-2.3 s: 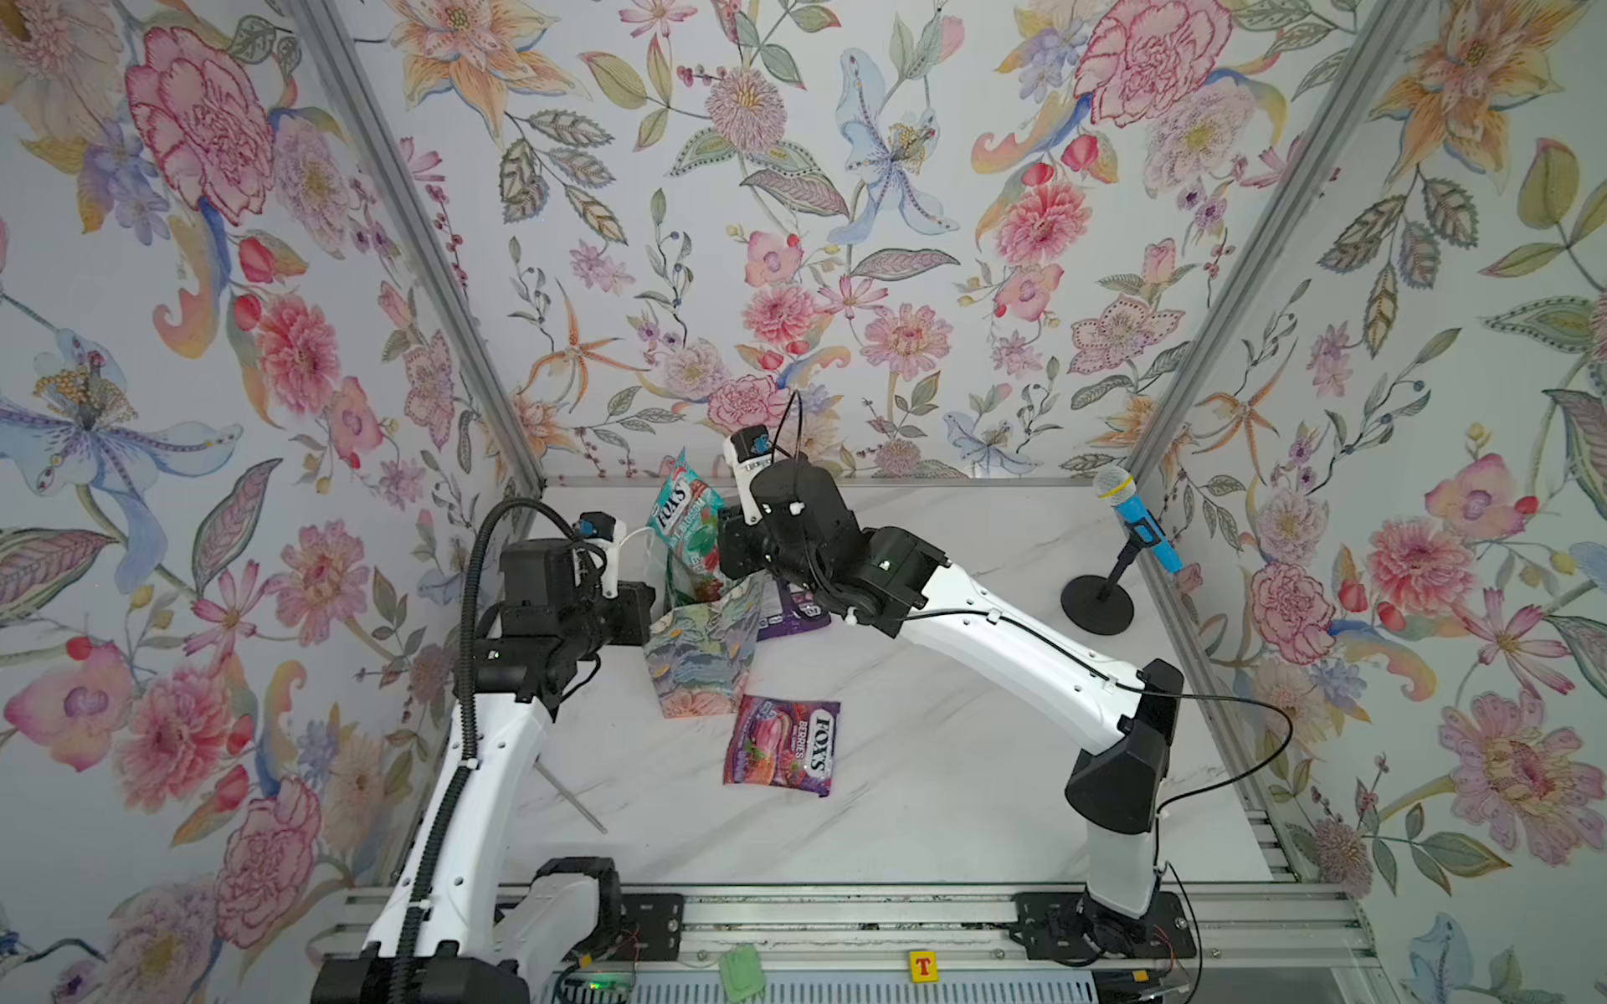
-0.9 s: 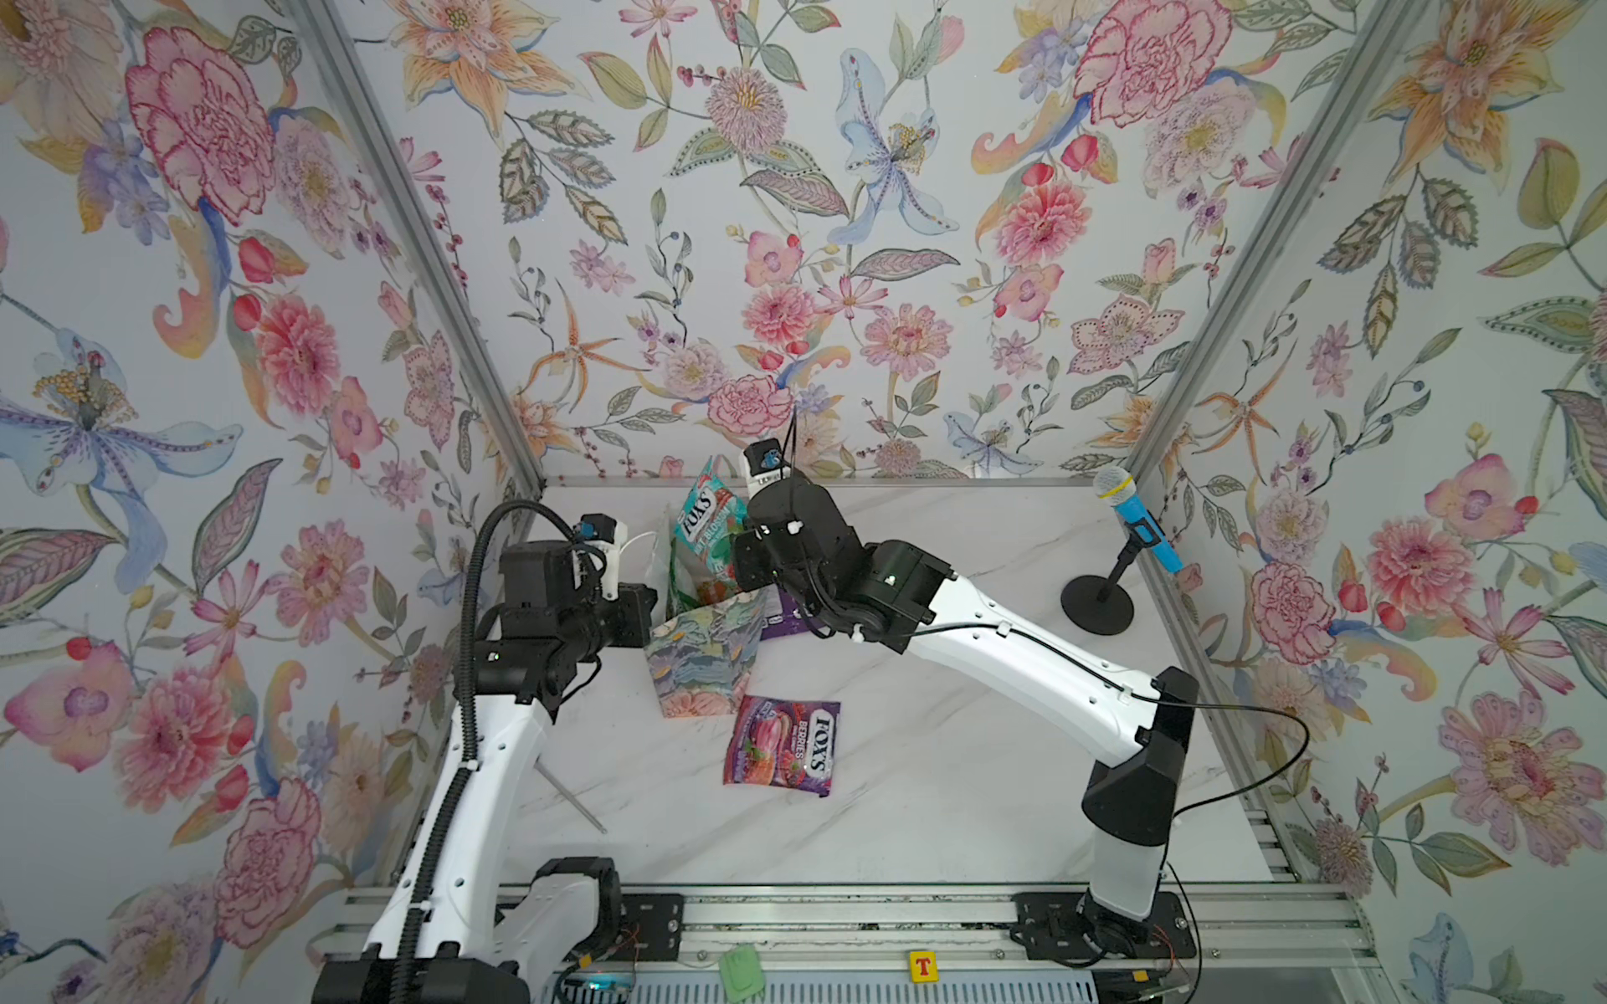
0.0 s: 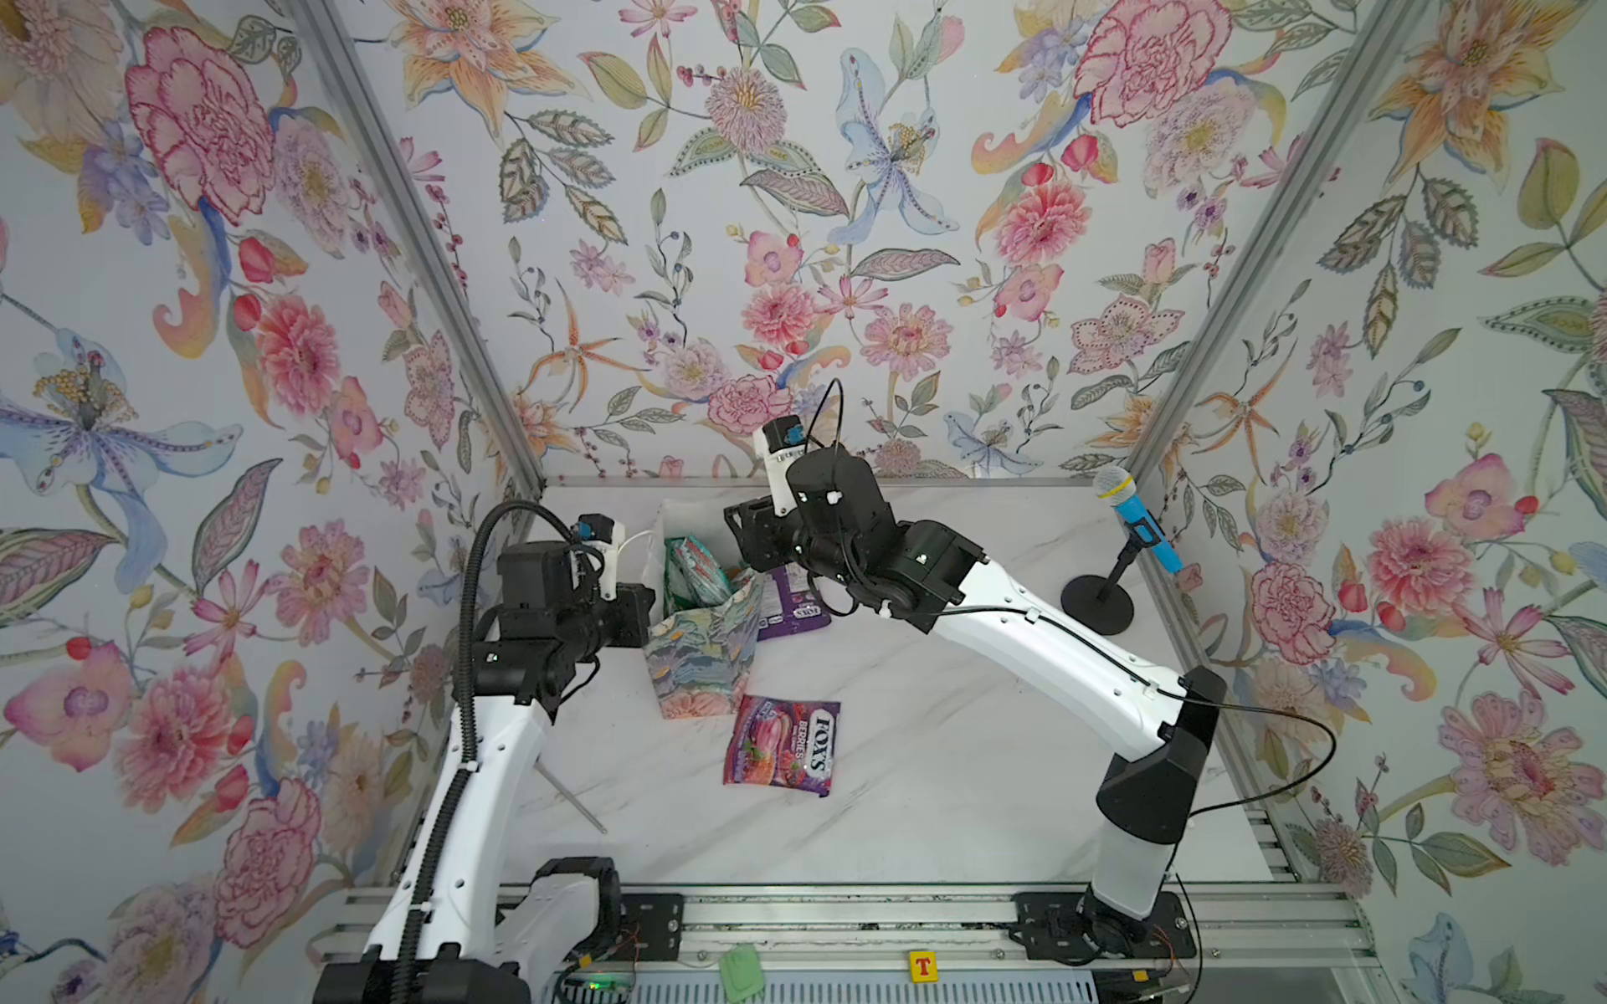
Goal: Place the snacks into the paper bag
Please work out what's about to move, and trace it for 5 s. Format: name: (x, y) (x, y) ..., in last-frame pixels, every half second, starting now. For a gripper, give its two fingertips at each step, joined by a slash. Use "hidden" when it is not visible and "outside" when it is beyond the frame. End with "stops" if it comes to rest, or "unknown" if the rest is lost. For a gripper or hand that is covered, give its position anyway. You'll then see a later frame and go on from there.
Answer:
pink berry Fox's candy packet: (781, 745) (781, 745) (781, 745) (781, 745) (780, 745) (783, 735) (802, 669) (797, 555) (755, 534) (778, 565) (779, 570)
right gripper: (726, 512)/(746, 557) (783, 602)/(799, 636) (841, 693)/(851, 715) (834, 723)/(845, 742) (821, 728)/(828, 744) (810, 720)/(815, 728) (818, 655)/(823, 662) (812, 544)/(815, 552) (762, 518)/(764, 526) (792, 548)/(794, 555) (795, 554)/(798, 561)

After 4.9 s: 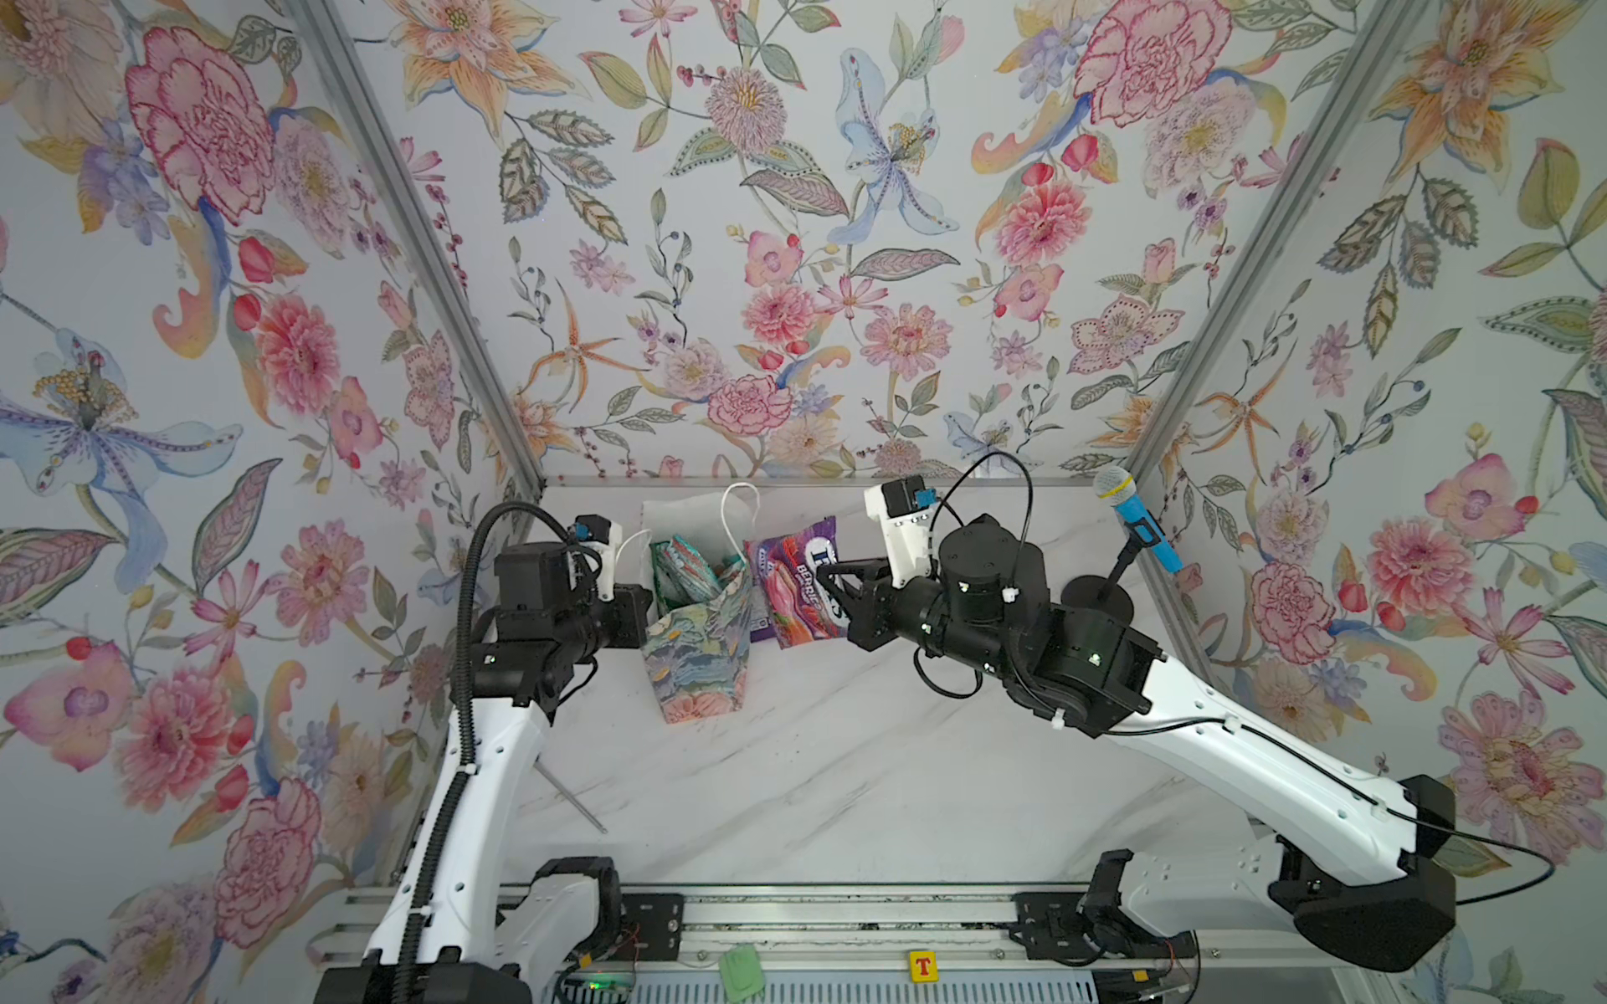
pink berry Fox's candy packet: (799, 585) (700, 512) (709, 503) (725, 523) (723, 545) (718, 560) stops
right gripper: (816, 570)/(819, 577) (713, 489)/(716, 497) (710, 487)/(713, 494) (718, 518)/(721, 526) (711, 540)/(716, 547) (703, 555)/(708, 562) (696, 557)/(700, 565) (691, 550)/(696, 557) (680, 565)/(688, 572) (670, 560)/(686, 582) (686, 510)/(706, 547)

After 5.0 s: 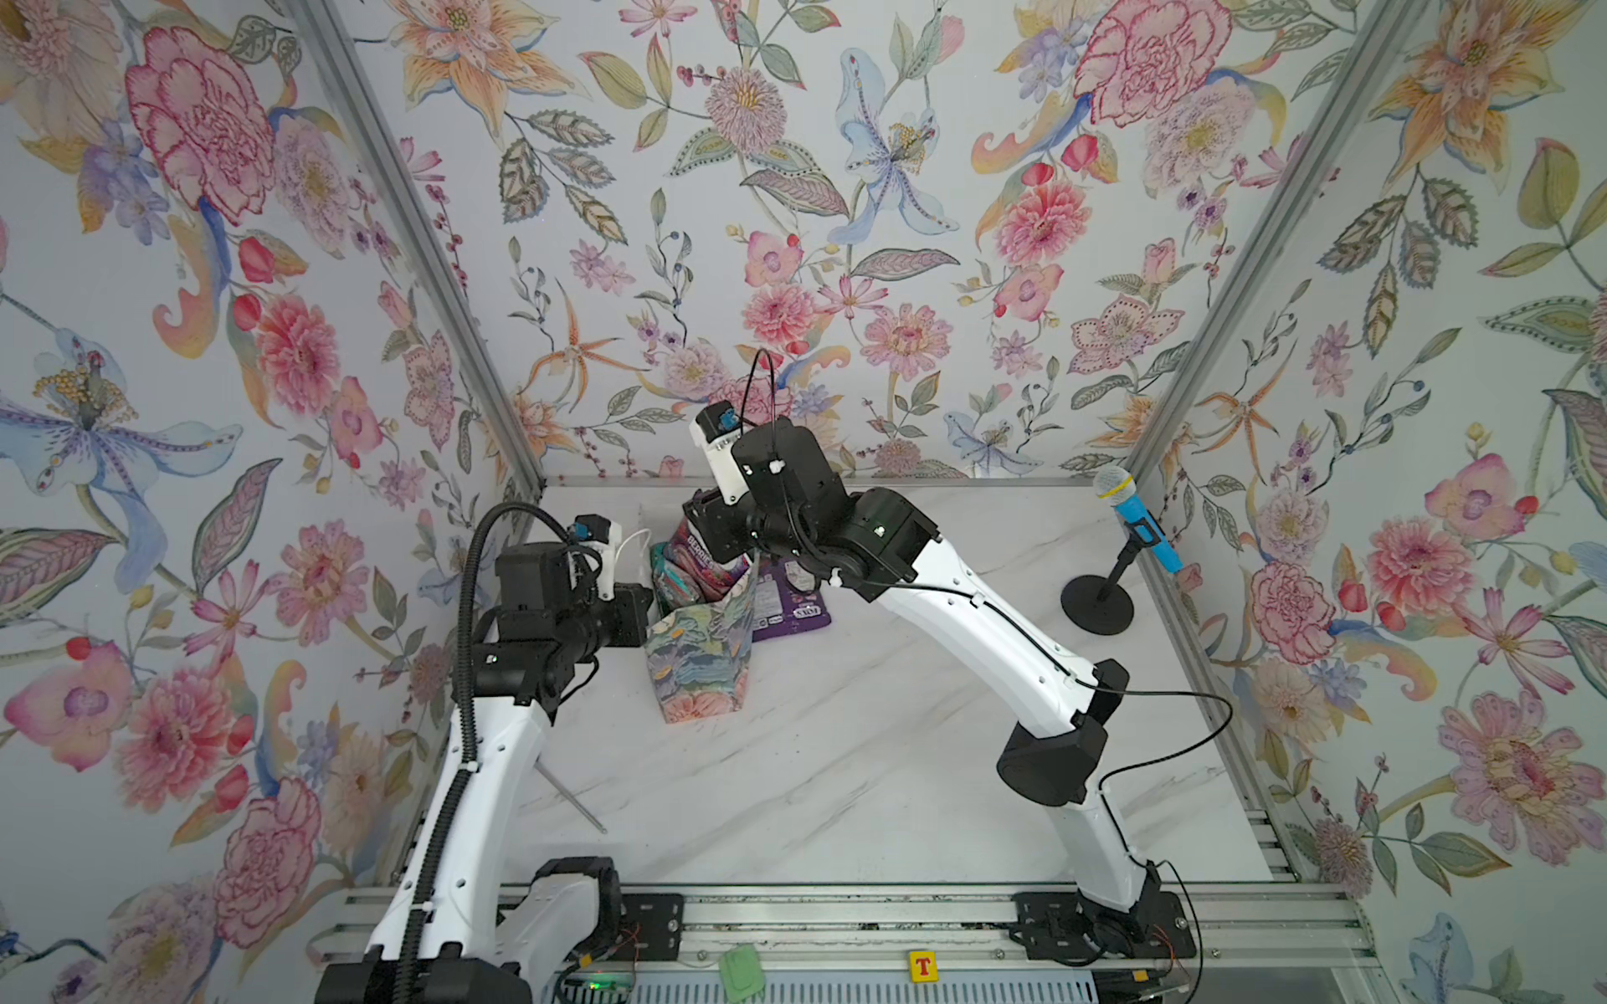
purple snack packet: (788, 592) (788, 592) (788, 592) (788, 592) (788, 592) (788, 592) (788, 592) (787, 592) (784, 592) (803, 615) (816, 648)
right gripper: (686, 510)/(706, 547) (698, 537)/(713, 567) (703, 545)/(716, 572) (703, 550)/(716, 575) (708, 537)/(724, 568) (773, 507)/(793, 546) (841, 587)/(851, 611) (827, 597)/(836, 617) (819, 609)/(824, 618) (844, 635)/(849, 643) (864, 668)/(879, 690)

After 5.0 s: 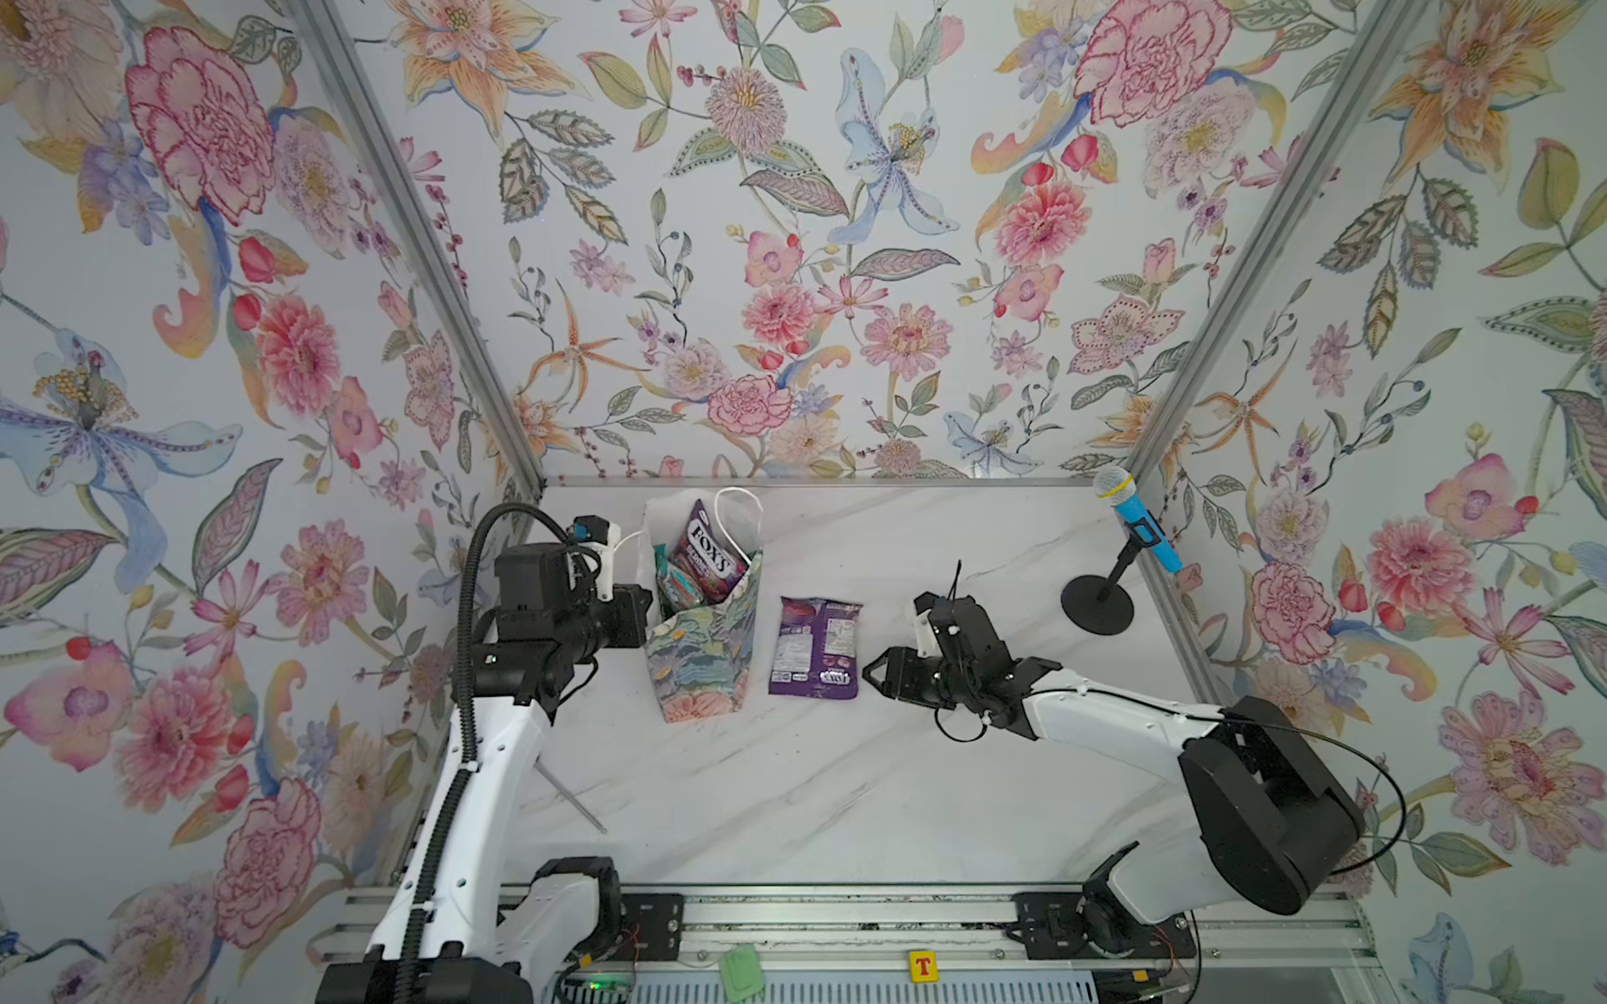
purple snack packet: (816, 648) (816, 648) (815, 646) (822, 615) (821, 538) (762, 477) (707, 483) (716, 518) (714, 542) (713, 561) hidden
right gripper: (864, 668)/(879, 690) (851, 650)/(864, 670) (836, 639)/(844, 654) (834, 607)/(839, 615) (824, 529)/(828, 537) (761, 475)/(763, 483) (702, 482)/(706, 489) (707, 513)/(712, 521) (708, 546)/(713, 553) (701, 569)/(706, 576) (693, 574)/(698, 581)

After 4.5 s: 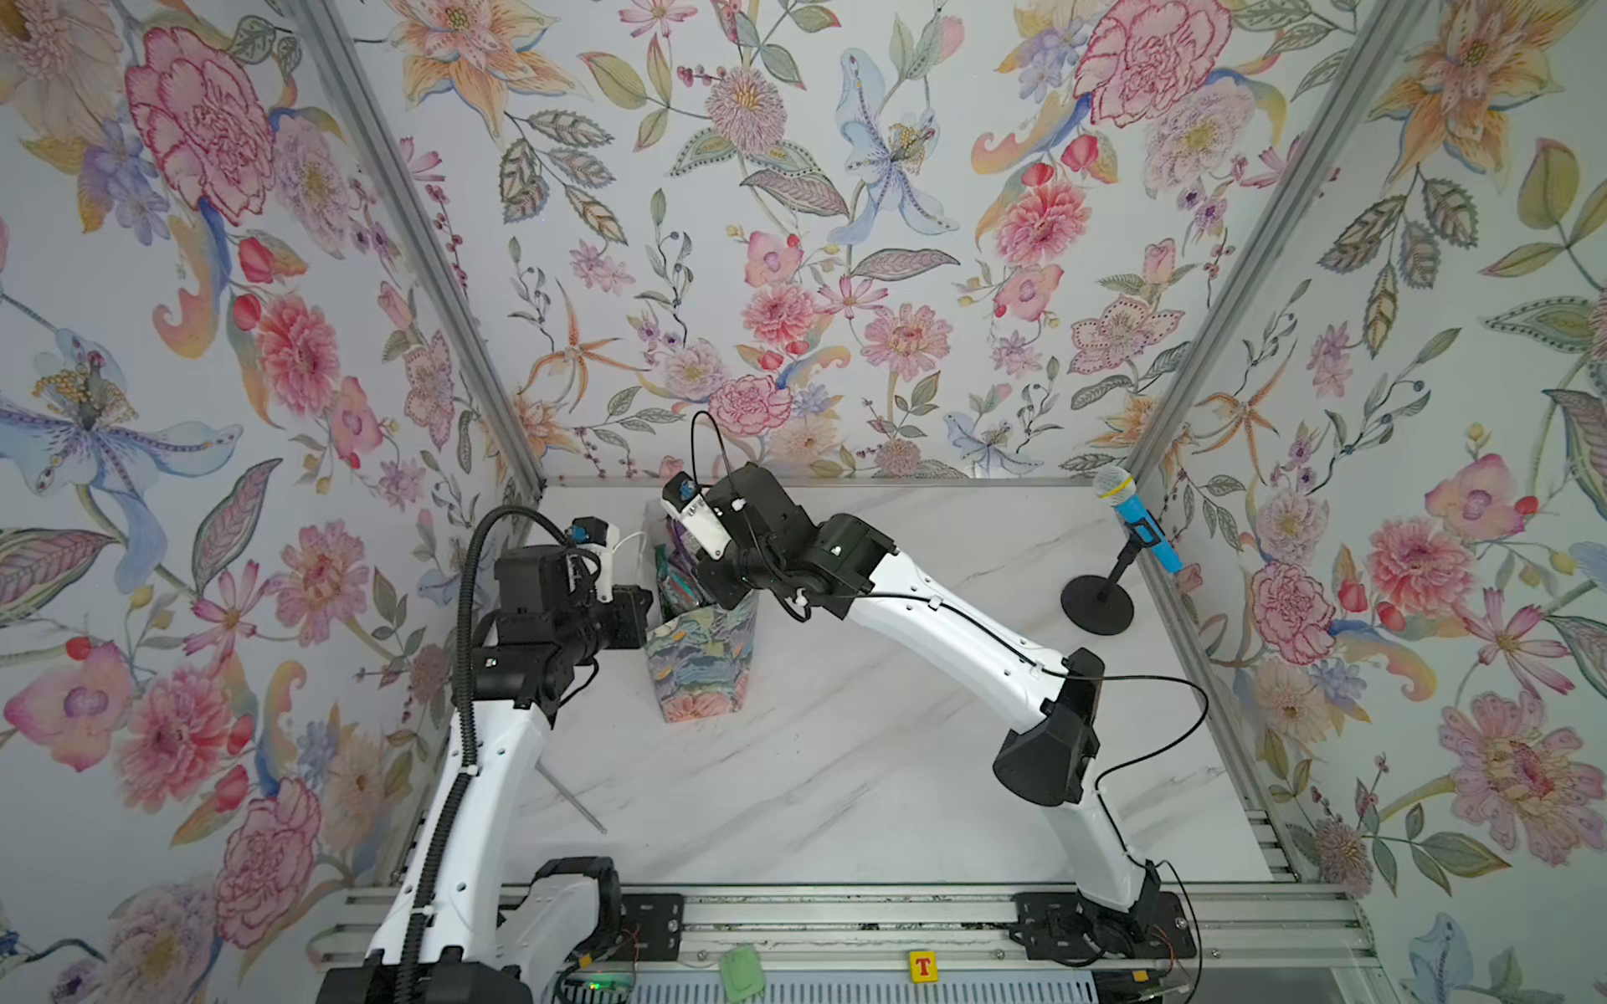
left gripper: (653, 595)/(653, 605) (653, 595)/(653, 605) (653, 595)/(653, 605) (653, 595)/(653, 605) (653, 595)/(653, 605) (653, 595)/(653, 605) (653, 595)/(653, 605) (652, 594)/(653, 605) (651, 593)/(653, 605) (642, 581)/(666, 600) (625, 572)/(675, 591)
right gripper: (700, 570)/(706, 577) (692, 574)/(697, 581) (687, 575)/(694, 582) (684, 552)/(701, 576) (692, 526)/(714, 560) (690, 551)/(708, 579) (688, 547)/(706, 575) (671, 522)/(698, 558) (665, 552)/(689, 582) (671, 539)/(695, 573) (708, 518)/(738, 565)

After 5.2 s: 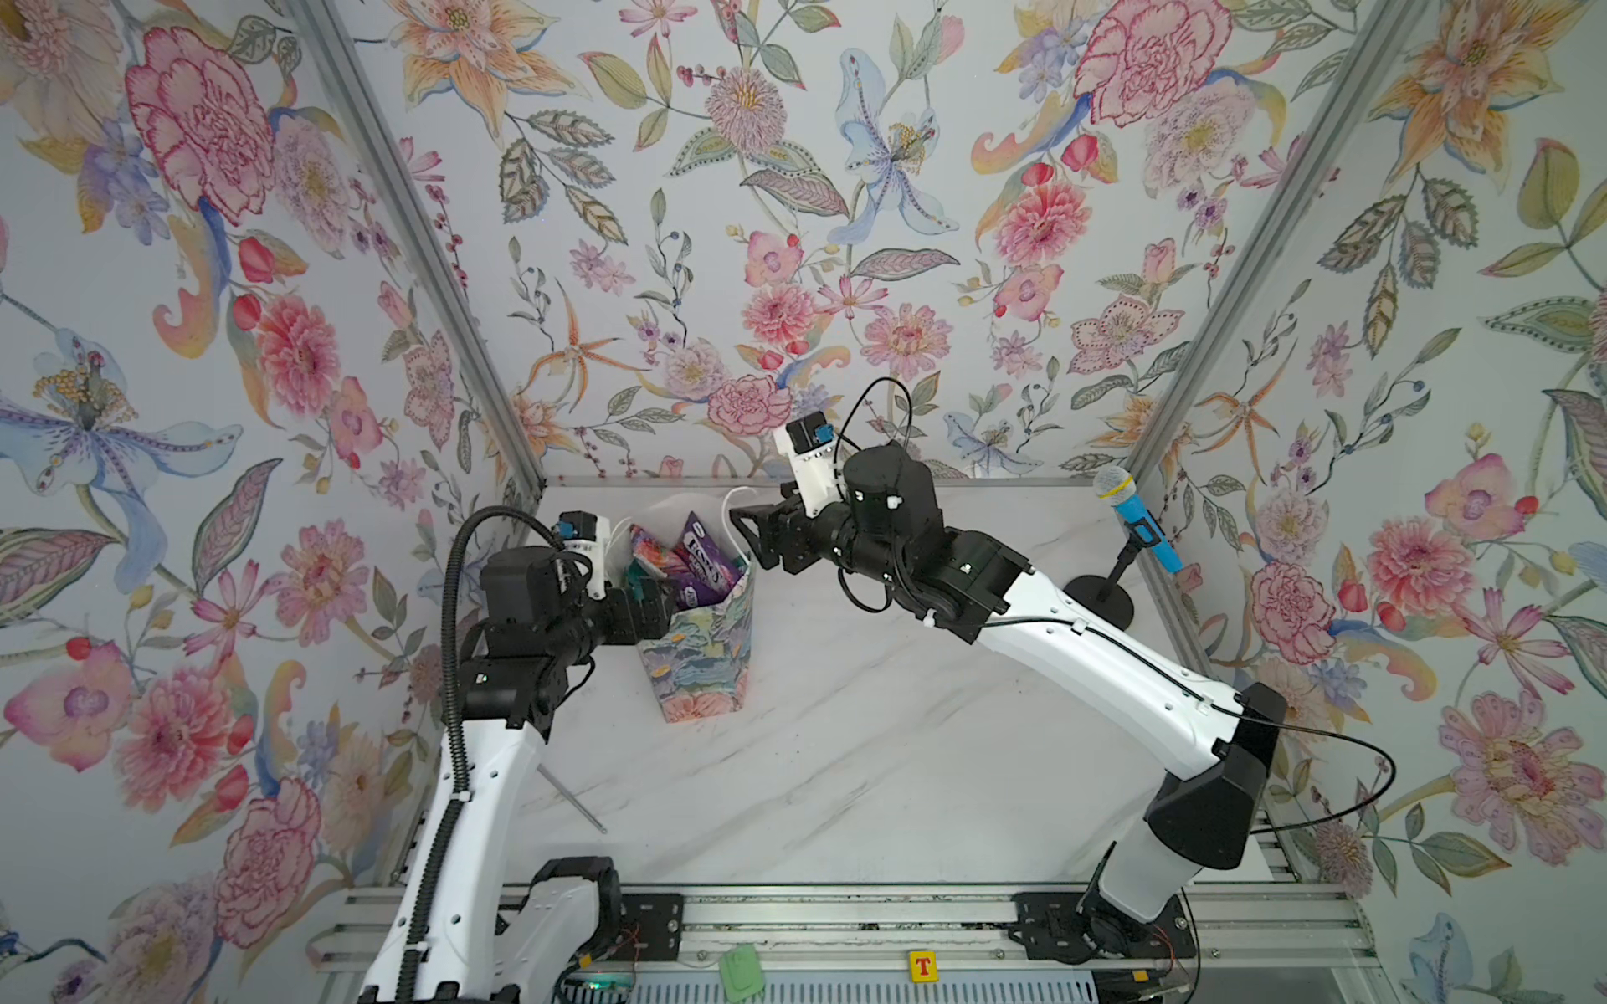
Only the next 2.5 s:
left gripper: (618, 570)/(675, 587) (564, 551)/(644, 559) (473, 609)/(555, 579) (479, 646)/(548, 617) (519, 651)/(586, 638) (544, 639)/(612, 629)
right gripper: (728, 512)/(761, 565) (843, 514)/(867, 573) (953, 575)/(956, 630) (1018, 615)/(1008, 666) stops

